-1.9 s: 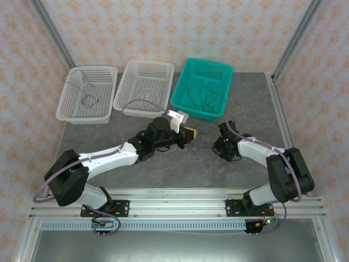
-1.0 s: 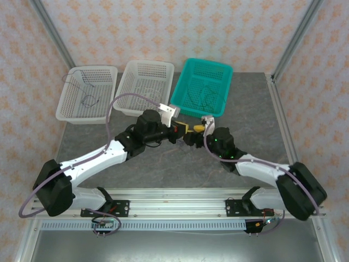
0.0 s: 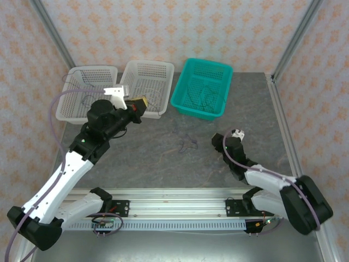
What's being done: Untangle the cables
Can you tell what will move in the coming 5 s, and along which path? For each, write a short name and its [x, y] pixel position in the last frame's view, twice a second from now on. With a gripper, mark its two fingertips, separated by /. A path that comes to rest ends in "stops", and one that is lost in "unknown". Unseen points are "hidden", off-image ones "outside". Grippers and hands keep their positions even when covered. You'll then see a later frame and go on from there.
thin blue cable: [174, 130] [172, 128] [167, 125] [165, 126] [191, 135] [186, 134] [186, 138] [173, 134] [157, 129] [140, 129] [143, 125]
thin blue cable: [187, 144] hidden hidden [175, 147] [195, 144] [195, 142] [190, 145] [199, 148] [210, 150] [221, 151] [188, 153]
robot's left gripper: [145, 99]/[145, 99] [156, 107]/[156, 107] [158, 102]/[158, 102] [115, 88]/[115, 88] [135, 139]/[137, 139] [147, 127]/[159, 133] [170, 122]/[182, 134] [182, 115]/[183, 115] [157, 117]/[157, 117] [144, 107]/[144, 107] [149, 100]/[149, 100]
robot's right gripper: [217, 135]/[222, 138] [177, 135]/[190, 128] [157, 130]/[164, 124] [185, 140]/[185, 140] [203, 121]/[204, 121] [197, 122]/[197, 122] [191, 120]/[191, 120] [190, 121]/[190, 121] [217, 133]/[218, 133] [234, 148]/[239, 154] [207, 135]/[217, 138]

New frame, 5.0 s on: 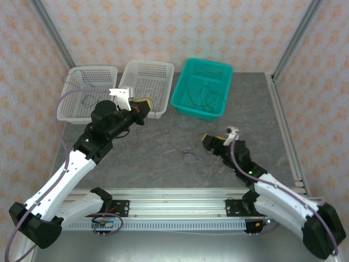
thin blue cable: [143, 125] [147, 125] [108, 109] [96, 88] [91, 88] [88, 99] stops
thin blue cable: [188, 153] [179, 152] [197, 151] [204, 151] [205, 151] [205, 151] [205, 151] [205, 151] [205, 151] [205, 150] [206, 146]
robot's left gripper: [149, 100]/[149, 100] [142, 99]/[142, 99] [91, 80]/[91, 80] [71, 52]/[71, 51] [62, 49]/[63, 48] [69, 70]/[79, 57] [158, 105]/[172, 104] [186, 139]/[199, 144] [191, 146]/[200, 153] [194, 145]/[197, 148] [192, 148]/[192, 148]
robot's right gripper: [206, 135]/[216, 138] [174, 144]/[181, 140] [204, 141]/[210, 143] [209, 135]/[219, 141] [215, 133]/[225, 138] [219, 136]/[230, 144] [217, 140]/[228, 149] [215, 145]/[226, 154] [216, 143]/[227, 153] [217, 144]/[228, 153] [226, 152]/[230, 157]

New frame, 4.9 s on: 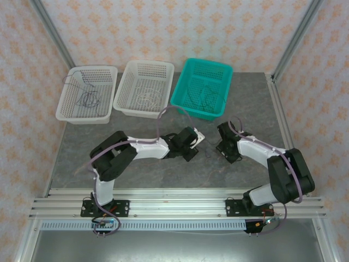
thin blue cable: [208, 148] [200, 138] [185, 128] [135, 92] [104, 74] [99, 82] [95, 90] hidden hidden hidden hidden
robot's left gripper: [194, 149]/[194, 149] [173, 124]/[173, 124] [137, 111]/[137, 111] [118, 62]/[118, 62] [46, 14]/[46, 14] [50, 33]/[50, 33] [72, 90]/[79, 81] [94, 88]/[104, 83] [105, 106]/[113, 104] [106, 107]/[111, 106] [109, 107]/[109, 107]
robot's right gripper: [223, 150]/[230, 157] [230, 155]/[230, 155] [239, 145]/[239, 145] [211, 117]/[216, 124] [212, 120]/[219, 128] [212, 122]/[219, 131] [212, 123]/[219, 132] [212, 124]/[219, 133] stops

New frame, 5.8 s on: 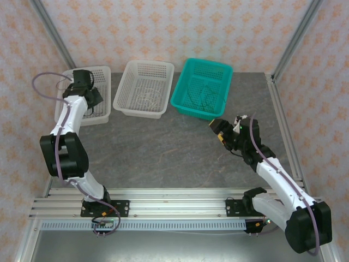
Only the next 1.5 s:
robot's left gripper: [92, 101]/[92, 101] [82, 106]/[93, 97] [98, 122]/[117, 118] [100, 129]/[117, 125]
robot's right gripper: [211, 124]/[219, 135] [215, 127]/[225, 138] [240, 121]/[258, 129] [242, 122]/[260, 128]

